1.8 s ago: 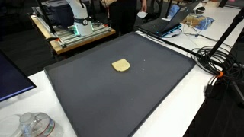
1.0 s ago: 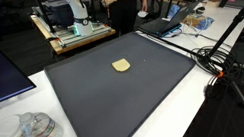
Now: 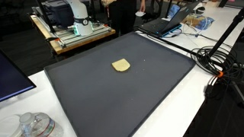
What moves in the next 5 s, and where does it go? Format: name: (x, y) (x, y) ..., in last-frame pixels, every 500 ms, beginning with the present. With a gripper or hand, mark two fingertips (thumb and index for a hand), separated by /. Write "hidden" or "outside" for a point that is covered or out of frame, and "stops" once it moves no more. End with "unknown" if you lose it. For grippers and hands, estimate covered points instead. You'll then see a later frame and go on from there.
human hand: (140, 10)/(143, 12) outside outside outside outside outside outside (134, 12)/(133, 15) (138, 11)/(139, 13) (139, 8)/(140, 10) (137, 5)/(137, 8)

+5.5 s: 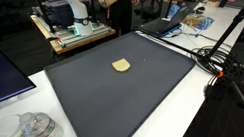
white scraper with markers: hidden hidden (133, 25) (135, 33) (136, 35) (136, 35) (136, 35) (136, 35) (136, 35) (135, 38) (132, 47)
human hand: (134, 2)/(135, 5) (137, 3)/(138, 5) (141, 4)/(141, 6) (140, 3)/(141, 5) (140, 2)/(141, 4) (140, 2)/(141, 4) (140, 2)/(141, 4) (140, 2)/(141, 4) (142, 5)/(143, 7) (142, 6)/(143, 8) (141, 5)/(141, 8)
gripper: outside (134, 7)/(134, 7) (128, 21)/(128, 21) (131, 29)/(132, 29) (132, 30)/(132, 30) (132, 30)/(132, 30) (132, 30)/(132, 30) (132, 30)/(132, 30) (132, 30)/(132, 30) (132, 31)/(132, 30) (129, 43)/(130, 43)

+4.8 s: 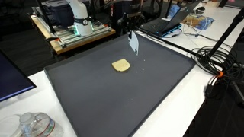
white scraper with markers: (134, 43) (130, 54) (131, 56) (132, 57) (139, 52) (140, 50) (138, 51) (139, 53) (142, 55) (141, 61) (134, 63)
gripper: (130, 38)/(131, 38) (127, 49)/(128, 49) (122, 54)/(123, 54) (129, 53)/(130, 53) (138, 48)/(138, 48) (138, 47)/(139, 47) (136, 48)/(136, 48) (136, 50)/(136, 50) (141, 52)/(141, 52) (138, 57)/(139, 57) (132, 61)/(133, 61)

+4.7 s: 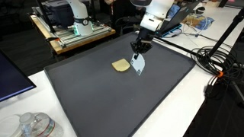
white scraper with markers: (138, 64) (131, 62) (124, 61) (118, 58) (114, 54) (108, 58) (103, 63) (99, 61) (106, 55) (116, 42) (124, 33)
gripper: (135, 59)/(136, 59) (128, 63)/(129, 63) (121, 63)/(122, 63) (115, 50)/(116, 50) (113, 47)/(114, 47) (106, 52)/(107, 52) (102, 57)/(103, 57) (99, 56)/(100, 56) (106, 50)/(107, 50) (115, 39)/(115, 39) (122, 28)/(123, 28)

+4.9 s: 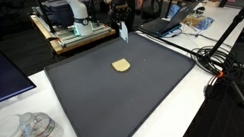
white scraper with markers: (124, 32) (126, 36) (127, 41) (126, 49) (126, 56) (126, 59) (126, 61) stops
gripper: (121, 29)/(121, 29) (124, 35)/(125, 35) (123, 39)/(124, 38) (122, 48)/(122, 48) (123, 52)/(123, 52) (123, 56)/(123, 56) (123, 57)/(123, 57) stops

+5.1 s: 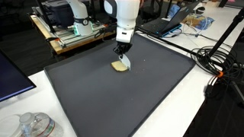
slice of bread: (120, 65) (117, 63) (116, 63) (117, 64) (116, 63) (112, 60) (111, 60) (113, 62) (115, 63) (117, 64) (117, 64)
white scraper with markers: (125, 62) (121, 59) (121, 59) (122, 60) (121, 59) (115, 56) (115, 56) (119, 58) (124, 62) (128, 65) (132, 68)
gripper: (121, 58)/(122, 58) (116, 55)/(117, 54) (116, 55)/(117, 54) (118, 56)/(119, 56) (117, 55)/(117, 55) (111, 51)/(111, 51) (111, 51)/(112, 51) (115, 54)/(116, 54) (120, 58)/(121, 58) (124, 62)/(125, 61) (129, 65)/(130, 65)

